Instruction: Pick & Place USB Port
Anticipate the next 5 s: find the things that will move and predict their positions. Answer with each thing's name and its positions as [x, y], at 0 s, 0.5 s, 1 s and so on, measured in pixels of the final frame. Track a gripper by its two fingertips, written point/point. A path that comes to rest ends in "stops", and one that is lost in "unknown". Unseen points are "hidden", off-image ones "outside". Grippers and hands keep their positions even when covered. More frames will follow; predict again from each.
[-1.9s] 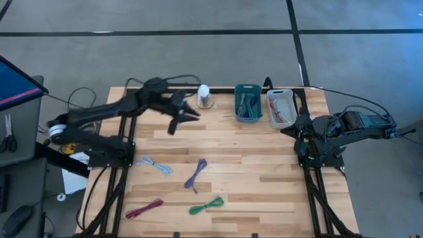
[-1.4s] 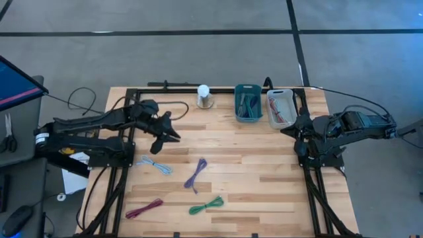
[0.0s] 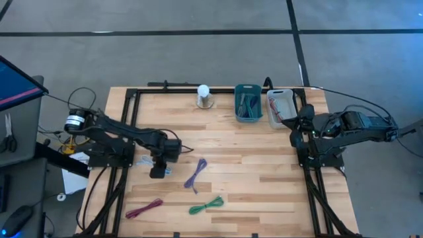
light blue cable bundle: [155, 165] [155, 166] [159, 165] [179, 150] [194, 126] [198, 116] [207, 120] stops
robot's left gripper: [164, 166]/[163, 171] [163, 168]/[162, 171] [168, 167]/[168, 167] [184, 148]/[184, 148] [191, 124]/[191, 124] [195, 115]/[195, 115] [204, 118]/[204, 118] stops
robot's right gripper: [282, 121]/[282, 121] [282, 121]/[282, 121] [282, 122]/[282, 121] [283, 122]/[283, 122] [281, 120]/[281, 120] [256, 123]/[259, 118] [233, 127]/[236, 121] [215, 127]/[218, 122] [201, 125]/[203, 120] [201, 121]/[202, 121] [201, 120]/[201, 120]

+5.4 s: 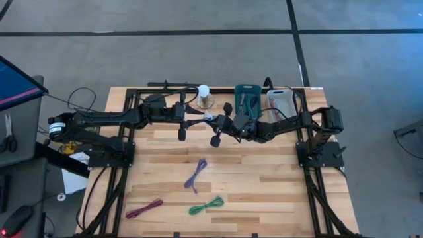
light blue cable bundle: [210, 118] [220, 113] [243, 106] [271, 104] [278, 106] [278, 108] stops
robot's left gripper: [204, 114]/[204, 120] [202, 113]/[202, 120] [193, 113]/[193, 119] [188, 117]/[188, 123] [188, 117]/[188, 123] [188, 117]/[188, 123] [188, 117]/[188, 123] [188, 117]/[188, 123] [189, 117]/[189, 123] [185, 124]/[185, 130] [167, 158]/[167, 162]
robot's right gripper: [203, 119]/[203, 119] [214, 112]/[214, 112] [240, 108]/[240, 108] [271, 103]/[271, 103] [282, 108]/[282, 108] [281, 112]/[281, 112] [280, 112]/[283, 111] [269, 110]/[273, 108] [248, 117]/[249, 113] [245, 119]/[246, 115] [235, 127]/[236, 123]

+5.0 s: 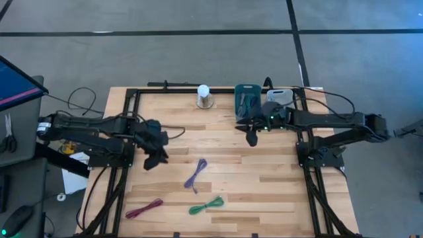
maroon cable bundle: [144, 209] [144, 209] [144, 209] [143, 210] [143, 210] [142, 211] [142, 211] [142, 211] [142, 211] [145, 206] [149, 201]
robot's left gripper: [167, 158]/[167, 162] [166, 182]/[165, 186] [160, 195]/[160, 198] [153, 199]/[153, 201] [154, 201]/[154, 203] [148, 208]/[148, 210] [152, 208]/[152, 211] [152, 207]/[153, 213] [152, 208]/[153, 213] [154, 214]/[155, 217] [155, 214]/[155, 214]

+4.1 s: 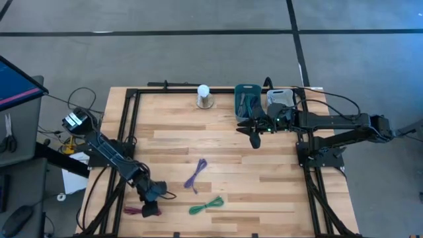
maroon cable bundle: [142, 211] [146, 205] [150, 200] [162, 180] [181, 151] [189, 138] [193, 134] [193, 134] [193, 133] [194, 132] [200, 126]
robot's left gripper: [153, 209]/[153, 214] [154, 214]/[154, 217] [157, 211]/[157, 212] [172, 177]/[172, 178] [189, 139]/[189, 140] [194, 128]/[194, 129] [194, 128]/[194, 128] [194, 128]/[194, 128] [194, 128]/[194, 129] [194, 126]/[194, 130] [185, 124]/[185, 130]
robot's right gripper: [236, 130]/[237, 126] [236, 130]/[237, 126] [236, 130]/[237, 126] [244, 128]/[245, 124] [246, 127]/[247, 122] [228, 127]/[229, 123] [207, 133]/[208, 128] [193, 140]/[194, 132] [190, 134]/[190, 133] [190, 133]/[190, 132] [196, 127]/[196, 126]

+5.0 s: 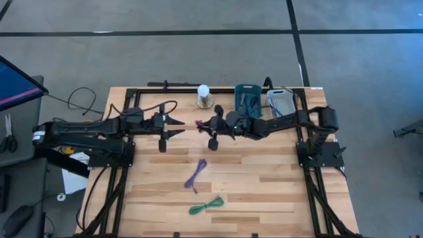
maroon cable bundle: [200, 126] [218, 115] [237, 105] [243, 100] stops
robot's left gripper: [185, 124]/[185, 130] [183, 125]/[183, 131] [183, 125]/[183, 131] [183, 125]/[183, 131] [183, 125]/[183, 131] [183, 125]/[183, 131] [182, 123]/[183, 129] [169, 123]/[169, 126] [161, 124]/[161, 125] [162, 125]/[163, 126] [164, 128]/[164, 128]
robot's right gripper: [196, 127]/[196, 126] [228, 107]/[229, 106] [241, 100]/[242, 100] [240, 103]/[243, 101] [239, 99]/[245, 94] [232, 129]/[232, 122] [220, 140]/[219, 135] [212, 146]/[211, 141] [209, 148]/[208, 143] [203, 149]/[202, 144] [208, 157]/[208, 152]

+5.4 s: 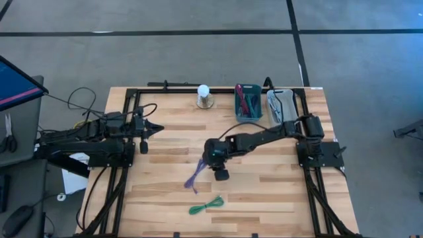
robot's right gripper: [209, 169]/[207, 164] [205, 171]/[204, 166] [202, 171]/[201, 167] [201, 170]/[200, 168] [200, 170]/[199, 167] [199, 168]/[199, 165] [199, 168]/[198, 166] [198, 168]/[198, 166] [197, 170]/[196, 159] [198, 169]/[197, 159] [200, 168]/[200, 160]

